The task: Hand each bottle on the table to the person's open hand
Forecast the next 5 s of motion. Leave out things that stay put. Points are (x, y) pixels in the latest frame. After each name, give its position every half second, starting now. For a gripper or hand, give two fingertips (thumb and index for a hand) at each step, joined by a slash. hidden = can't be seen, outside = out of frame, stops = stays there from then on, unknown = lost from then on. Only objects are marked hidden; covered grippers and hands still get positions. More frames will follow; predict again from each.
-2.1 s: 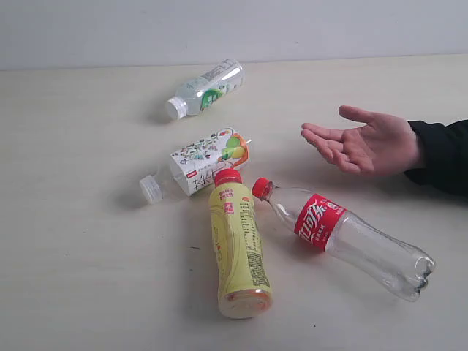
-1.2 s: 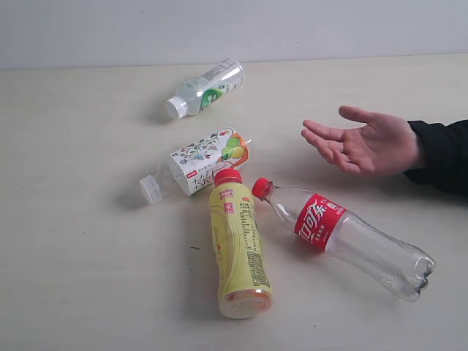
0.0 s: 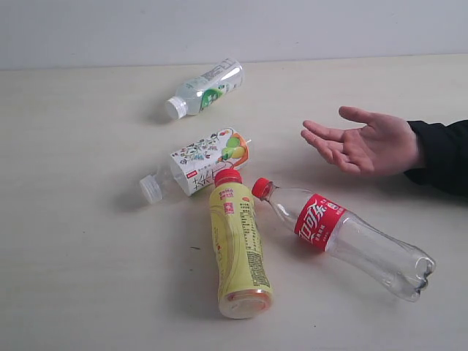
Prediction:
clear cola bottle with red label: (348, 238) (348, 238) (348, 238) (348, 238) (348, 238) (348, 238) (348, 238) (348, 238) (353, 247) (359, 246) (363, 238)
yellow bottle with red cap: (239, 245) (239, 245) (239, 245) (239, 245) (239, 245) (239, 245) (239, 245) (239, 245) (220, 252) (219, 254) (239, 251)
robot's right gripper: outside outside (467, 140)/outside (415, 159)/(415, 158) (364, 173)/(368, 169) (349, 211)/(353, 204) (347, 245)/(376, 200) (344, 267)/(367, 224) (360, 280)/(373, 253) (365, 284)/(378, 256) (368, 274)/(383, 245)

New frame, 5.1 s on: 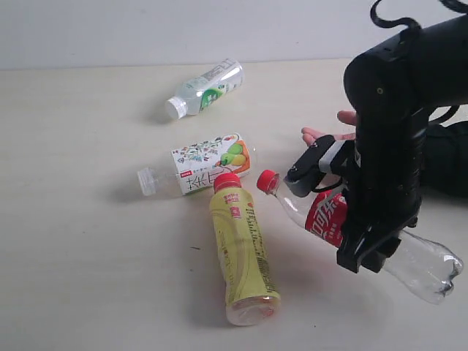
clear cola bottle with red label: (364, 236) (388, 182) (412, 128) (400, 124) (379, 133) (371, 144) (379, 146) (377, 147) (372, 156) (370, 157) (368, 157)
yellow bottle with red cap: (243, 250) (237, 251) stops
person's hand: (339, 116)/(303, 130) (339, 116)/(303, 131) (339, 117)/(303, 132) (340, 117)/(304, 133) (341, 118)/(306, 134) (343, 118)/(307, 135) (344, 118)/(308, 135) (345, 119)/(308, 136) (347, 120)/(309, 137) (350, 116)/(312, 133) (352, 111)/(313, 132)
robot's right gripper: (370, 269)/(385, 241) (378, 237)/(398, 207) (413, 165)/(445, 142) (394, 166)/(426, 151) (357, 172)/(387, 159) (359, 174)/(389, 162) (368, 174)/(399, 162) (366, 174)/(397, 162) (362, 185)/(392, 174) (354, 188)/(403, 168) (352, 185)/(403, 165)

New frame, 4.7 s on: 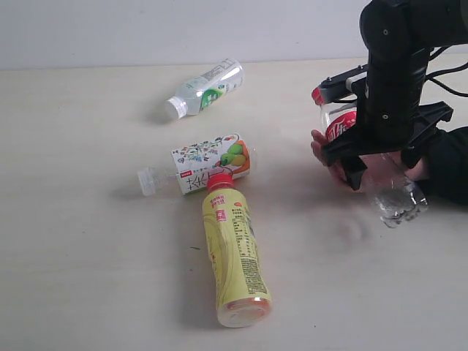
clear cola bottle with red label: (368, 158) (367, 156) (368, 153) (369, 150) (370, 150) (375, 148) (401, 139) hidden hidden hidden hidden
person's hand: (351, 114)/(312, 132) (353, 109)/(313, 131) (355, 100)/(314, 128) (363, 87)/(317, 125) (365, 87)/(317, 124) (369, 86)/(321, 125) (393, 77)/(341, 123) outside outside outside outside
robot's right gripper: (353, 188)/(404, 168) (352, 170)/(404, 150) (370, 114)/(422, 93) outside outside outside outside stops

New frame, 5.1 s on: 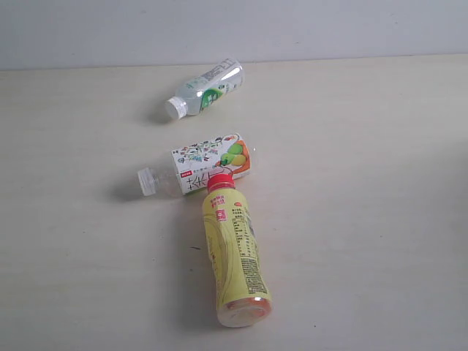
yellow bottle with red cap: (235, 252) (235, 252) (235, 252) (235, 252) (235, 252) (235, 252) (235, 252) (235, 252) (241, 252) (258, 247) (282, 218)
person's hand: outside outside outside outside (350, 84)/(309, 110) (350, 93)/(314, 118) (348, 94)/(313, 118) (347, 91)/(309, 113) stops
robot's right gripper: outside outside outside outside (380, 119)/(420, 101) (252, 157)/(294, 151) (187, 175)/(229, 165) (202, 197)/(252, 172) (208, 244)/(256, 220) (217, 244)/(256, 225) (227, 211)/(270, 189)

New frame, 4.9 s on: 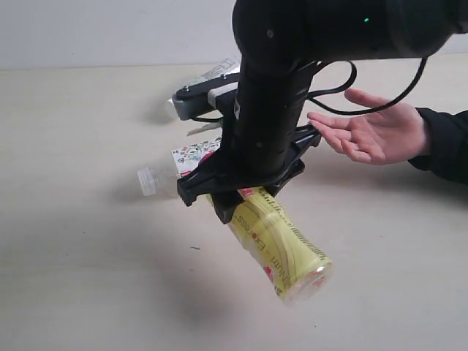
yellow bottle with red cap: (266, 230) (325, 186) (398, 140) (413, 138) (397, 140) (381, 141) (377, 140) (376, 137) (377, 135) (463, 59) hidden
person's hand: (346, 93)/(308, 115) (346, 94)/(308, 116) (347, 96)/(308, 118) (349, 105)/(311, 125) (350, 104)/(314, 122) (351, 103)/(317, 119) (352, 101)/(319, 117) (354, 99)/(319, 116) (363, 82)/(324, 113) (446, 11)/(418, 35) outside
robot's right gripper: (220, 220)/(261, 199) (269, 171)/(314, 151) (352, 119)/(399, 109) (374, 123)/(417, 113) (347, 126)/(385, 117) (343, 129)/(381, 120) (336, 127)/(384, 117) (413, 18)/(418, 17) outside outside outside

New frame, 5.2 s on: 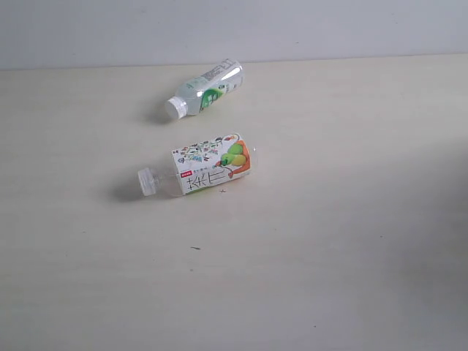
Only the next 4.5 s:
person's hand: outside outside outside outside outside outside (423, 17)/(360, 49) (364, 76)/(318, 103) (347, 96)/(306, 120) (345, 102)/(305, 123)

